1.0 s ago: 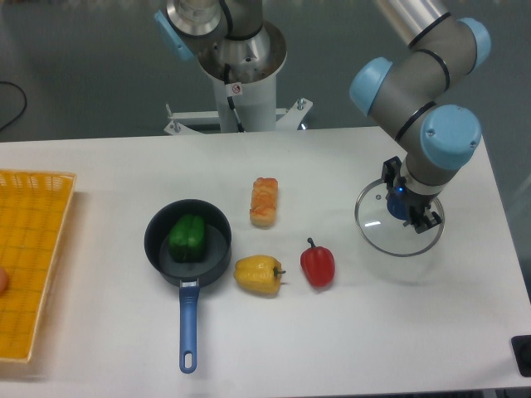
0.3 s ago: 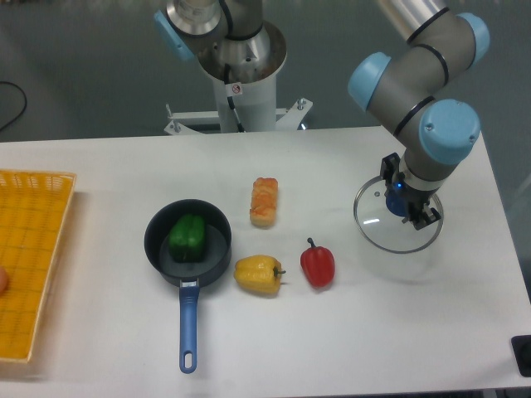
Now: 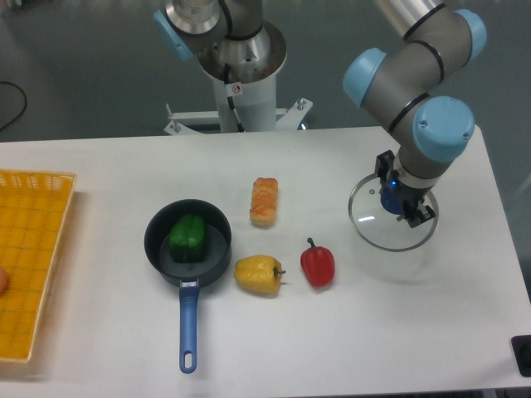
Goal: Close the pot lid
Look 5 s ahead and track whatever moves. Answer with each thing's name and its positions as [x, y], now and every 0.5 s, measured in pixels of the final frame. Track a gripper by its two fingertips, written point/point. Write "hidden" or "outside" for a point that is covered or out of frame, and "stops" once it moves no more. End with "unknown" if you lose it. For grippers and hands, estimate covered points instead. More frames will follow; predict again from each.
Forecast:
glass lid with blue knob: [392, 211] [368, 213] [328, 215] [276, 221] [225, 226] [206, 227] [192, 226] [189, 230] [187, 233] stops
gripper: [401, 215]/[387, 194] [378, 218]/[363, 197] [339, 213]/[326, 192] [278, 222]/[263, 200] [230, 229]/[216, 207] [208, 231]/[195, 210] [193, 229]/[180, 209] [186, 235]/[174, 215] [185, 237]/[173, 217] stops

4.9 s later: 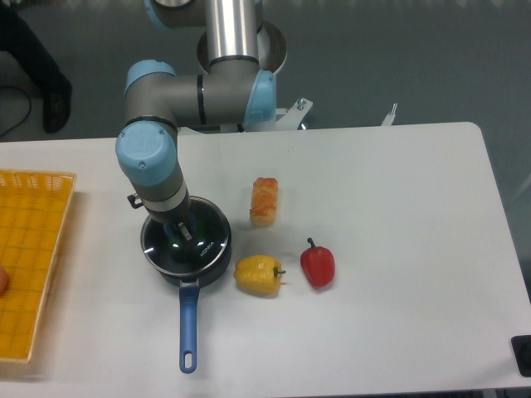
gripper: [186, 239]/[174, 219] [187, 240]/[175, 220] [188, 241]/[175, 221] [189, 240]/[177, 220] [190, 238]/[178, 218] [191, 239]/[178, 217] [194, 242]/[176, 212] [198, 242]/[176, 207] [255, 232]/[226, 199] [346, 215]/[324, 176] [414, 220]/[389, 183]

